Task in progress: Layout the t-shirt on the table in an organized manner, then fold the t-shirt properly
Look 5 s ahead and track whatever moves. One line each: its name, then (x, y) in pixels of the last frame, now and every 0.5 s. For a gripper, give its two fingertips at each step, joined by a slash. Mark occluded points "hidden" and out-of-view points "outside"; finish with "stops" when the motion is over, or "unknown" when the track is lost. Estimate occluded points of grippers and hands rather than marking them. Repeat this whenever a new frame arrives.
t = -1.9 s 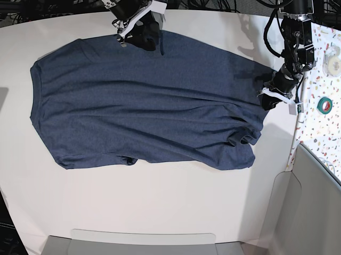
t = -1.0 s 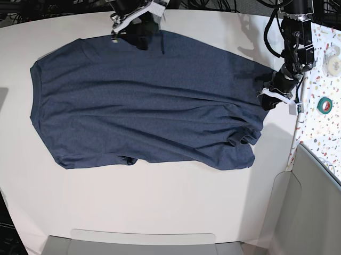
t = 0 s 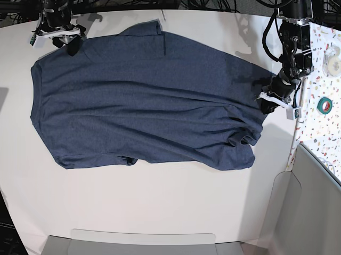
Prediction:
navy t-shirt: (148, 101) (148, 101) (148, 101) (148, 101) (149, 101) (153, 98) (157, 95) stops
robot's left gripper: (256, 92)/(255, 92) (254, 93)/(253, 93) (254, 93)/(253, 93) (254, 93)/(253, 93) (254, 93)/(253, 93) (269, 84)/(263, 86) (286, 72)/(281, 76) (302, 69)/(296, 75) (295, 45)/(290, 51) (273, 31)/(268, 36) (263, 35)/(262, 35)
robot's right gripper: (77, 51)/(67, 43) (87, 47)/(83, 38) (67, 53)/(65, 43) (76, 56)/(75, 47) (93, 40)/(93, 39) (76, 41)/(75, 41) (60, 44)/(60, 43) (55, 52)/(54, 51) (55, 51)/(55, 50) (55, 51)/(55, 51) (65, 48)/(64, 48)

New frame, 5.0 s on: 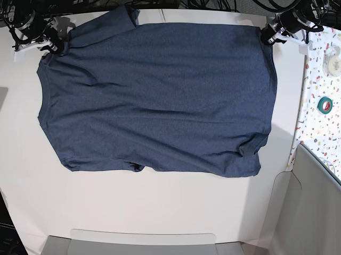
navy t-shirt: (157, 95) (157, 98) (157, 101) (157, 104) (154, 115) (154, 120) stops
robot's left gripper: (263, 35)/(262, 35) (264, 38)/(264, 39) (263, 63)/(263, 64) (275, 78)/(274, 78) (302, 92)/(302, 93) (296, 104)/(295, 105) (286, 99)/(285, 100) (286, 95)/(284, 101) (284, 90)/(282, 97) stops
robot's right gripper: (65, 48)/(64, 48) (64, 47)/(63, 47) (73, 67)/(72, 67) (87, 75)/(87, 74) (57, 81)/(57, 81) (59, 95)/(58, 94) (63, 90)/(62, 89) (62, 87)/(55, 81) (70, 74)/(68, 66) (99, 56)/(93, 49) (122, 58)/(118, 56)

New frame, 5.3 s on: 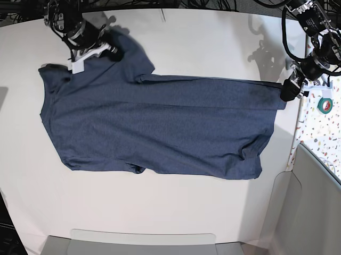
robot's left gripper: (285, 91)/(283, 97) (284, 91)/(282, 97) (284, 91)/(282, 97) (283, 91)/(281, 97) (283, 91)/(281, 97) (282, 88)/(280, 94) (282, 88)/(280, 95) (288, 86)/(287, 93) (279, 71)/(279, 82) (273, 84)/(273, 94) (272, 92)/(272, 94)
robot's right gripper: (125, 54)/(125, 54) (123, 101)/(123, 100) (121, 113)/(118, 111) (144, 132)/(132, 123) (142, 128)/(134, 119) (68, 85)/(65, 73) (54, 79)/(57, 66) (54, 78)/(54, 77) stops

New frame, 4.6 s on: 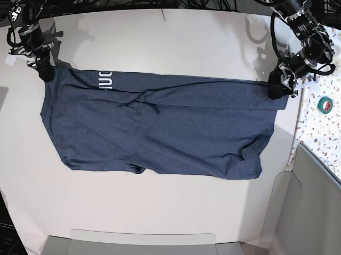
navy t-shirt: (157, 124) (157, 124) (154, 111) (151, 99) (149, 87) (150, 82) (151, 78) stops
robot's left gripper: (271, 85)/(271, 95) (271, 93)/(271, 93) (278, 87)/(278, 88) (272, 69)/(272, 69) (258, 41)/(258, 42) (259, 26)/(259, 26) (260, 24)/(259, 25) (261, 22)/(258, 28) (288, 29)/(287, 39) (307, 71)/(304, 79) (271, 103)/(267, 113)
robot's right gripper: (57, 77)/(57, 76) (57, 77)/(57, 76) (52, 67)/(52, 66) (32, 55)/(32, 54) (29, 43)/(28, 42) (32, 42)/(31, 41) (32, 40)/(32, 39) (33, 38)/(30, 32) (17, 34)/(15, 28) outside (15, 96)/(11, 90)

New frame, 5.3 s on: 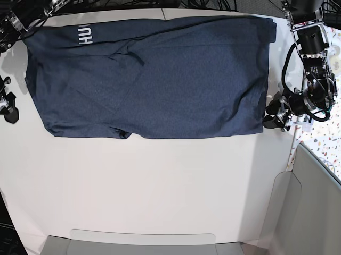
navy t-shirt: (151, 78) (151, 78) (151, 78) (151, 78) (151, 78) (151, 78) (151, 78) (151, 78) (151, 79) (151, 72) (149, 62)
robot's left gripper: (268, 108)/(263, 118) (256, 108)/(251, 117) (248, 111)/(247, 111) (247, 111)/(247, 111) (247, 111)/(247, 111) (247, 110)/(247, 111) (247, 110)/(247, 111) (248, 117)/(248, 117) (256, 126)/(256, 126) (258, 108)/(258, 108) (260, 87)/(260, 87)
robot's right gripper: (20, 117)/(15, 111) (30, 128)/(26, 123) (37, 124)/(33, 118) (49, 155)/(44, 147) (51, 138)/(38, 128) (64, 133)/(51, 127) (65, 126)/(65, 126) (62, 129)/(61, 129) (59, 130)/(58, 130) (42, 111)/(42, 111) (40, 82)/(40, 82)

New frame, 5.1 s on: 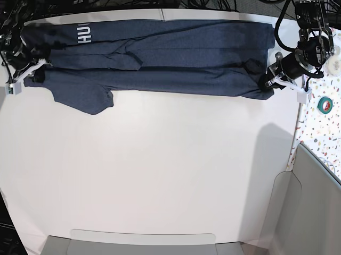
bright blue cloth: hidden hidden (337, 168) (333, 157) (331, 147) (331, 145) stops
robot's left gripper: (260, 86)/(260, 86) (257, 80)/(257, 81) (256, 68)/(256, 69) (254, 67)/(254, 68) (265, 68)/(260, 73) stops
robot's right gripper: (44, 76)/(44, 76) (48, 71)/(48, 71) (48, 70)/(48, 70) (49, 68)/(48, 68) (24, 82)/(15, 80) (54, 100)/(47, 96) (69, 104)/(63, 100) (84, 96)/(83, 95) (86, 87)/(85, 87) (115, 63)/(115, 64) (114, 48)/(113, 48)

